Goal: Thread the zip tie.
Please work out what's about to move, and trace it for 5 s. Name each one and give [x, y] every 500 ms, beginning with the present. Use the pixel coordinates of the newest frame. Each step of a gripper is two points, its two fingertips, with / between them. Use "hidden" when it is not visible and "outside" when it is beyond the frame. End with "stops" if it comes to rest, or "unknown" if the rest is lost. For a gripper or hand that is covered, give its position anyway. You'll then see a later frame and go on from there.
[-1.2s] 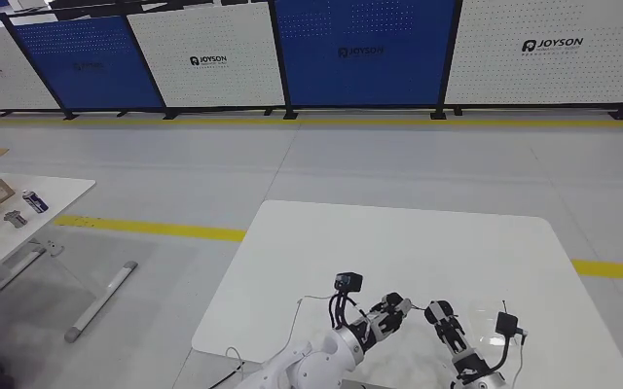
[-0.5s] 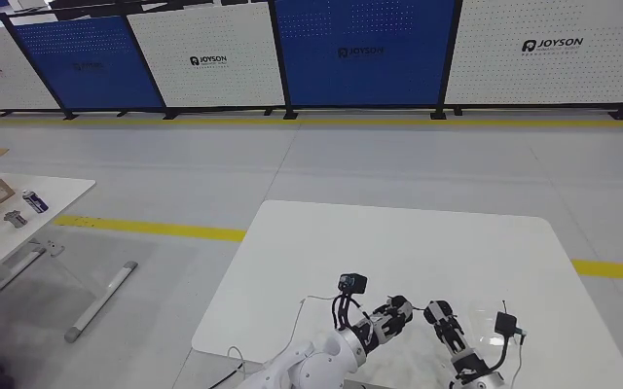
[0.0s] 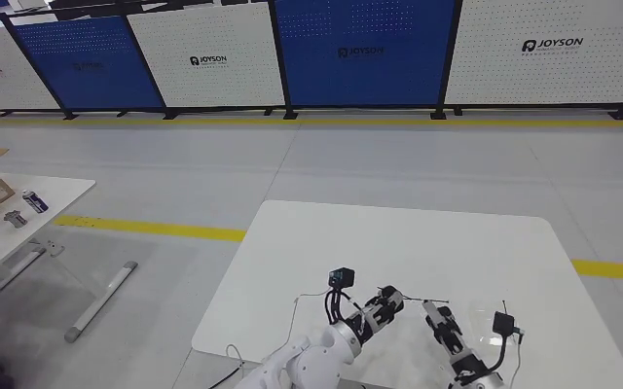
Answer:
black zip tie: [400, 296] [397, 291] [394, 286] [392, 282] [394, 283] [398, 288] [404, 292] [406, 294] stops
black zip tie: [427, 301] [428, 294] [428, 288] [428, 282] [430, 283] [434, 289] [439, 294] [441, 297] [443, 299] [440, 297] [437, 295]
robot's left gripper: [402, 291]/[403, 291] [402, 287]/[402, 287] [395, 277]/[395, 276] [399, 280]/[399, 280] [399, 278]/[399, 278] [407, 284]/[407, 284] [411, 288]/[411, 288] [414, 292]/[414, 292] stops
robot's right gripper: [425, 302]/[433, 309] [426, 308]/[437, 316] [424, 312]/[442, 316] [418, 312]/[448, 313] [414, 312]/[446, 310] [412, 303]/[434, 303] [409, 302]/[426, 301] [411, 300]/[425, 299] [413, 300]/[424, 299] [418, 300]/[420, 300] [417, 300]/[417, 300]

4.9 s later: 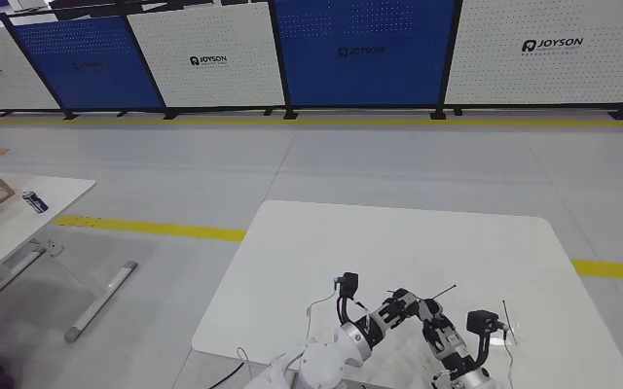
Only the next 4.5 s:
black zip tie: [408, 296] [408, 296] [409, 296] [408, 293] [408, 297] [405, 291] [382, 277] [353, 265] [335, 261] [335, 261]
black zip tie: [438, 295] [434, 296] [429, 300] [417, 302] [409, 307] [411, 301] [389, 286] [361, 272] [343, 266] [343, 266]
blue and white carton: [35, 201] [35, 201] [35, 201] [35, 201] [37, 201] [15, 183] hidden hidden hidden hidden
robot's left gripper: [415, 292]/[416, 292] [416, 292]/[416, 292] [420, 292]/[421, 292] [419, 288]/[419, 288] [421, 293]/[422, 292] [415, 288]/[415, 288] [391, 270]/[391, 269] [358, 260]/[359, 260] [340, 255]/[340, 254] [340, 255]/[340, 254]
robot's right gripper: [418, 300]/[418, 300] [414, 302]/[414, 302] [410, 305]/[410, 305] [411, 305]/[411, 305] [410, 306]/[410, 305] [409, 303]/[416, 302] [430, 305]/[458, 303] [519, 304]/[530, 313] [538, 310]/[548, 324] [538, 310]/[548, 324]

